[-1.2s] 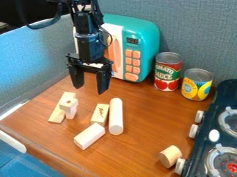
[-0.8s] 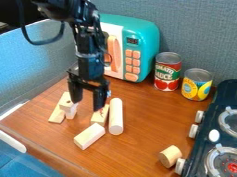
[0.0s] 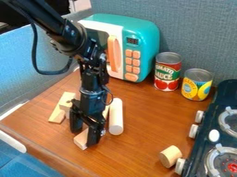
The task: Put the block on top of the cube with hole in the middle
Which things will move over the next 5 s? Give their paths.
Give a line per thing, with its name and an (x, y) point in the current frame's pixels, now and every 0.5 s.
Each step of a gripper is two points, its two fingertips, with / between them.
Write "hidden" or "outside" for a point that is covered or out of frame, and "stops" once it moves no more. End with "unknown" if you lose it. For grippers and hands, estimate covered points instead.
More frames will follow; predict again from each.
plain rectangular wooden block: (90, 136) (83, 130) (83, 128) (84, 110) (86, 81) (73, 78) (71, 83) (69, 88) (68, 94) (68, 99) (68, 99)
black robot gripper: (75, 132)/(91, 146) (74, 130)/(87, 139) (74, 127)/(87, 137) (75, 110)/(89, 117) (77, 82)/(92, 87) (64, 81)/(80, 85) (62, 85)/(77, 89) (60, 91)/(76, 95) (58, 96)/(76, 101) (57, 100)/(77, 105) (58, 99)/(81, 104)

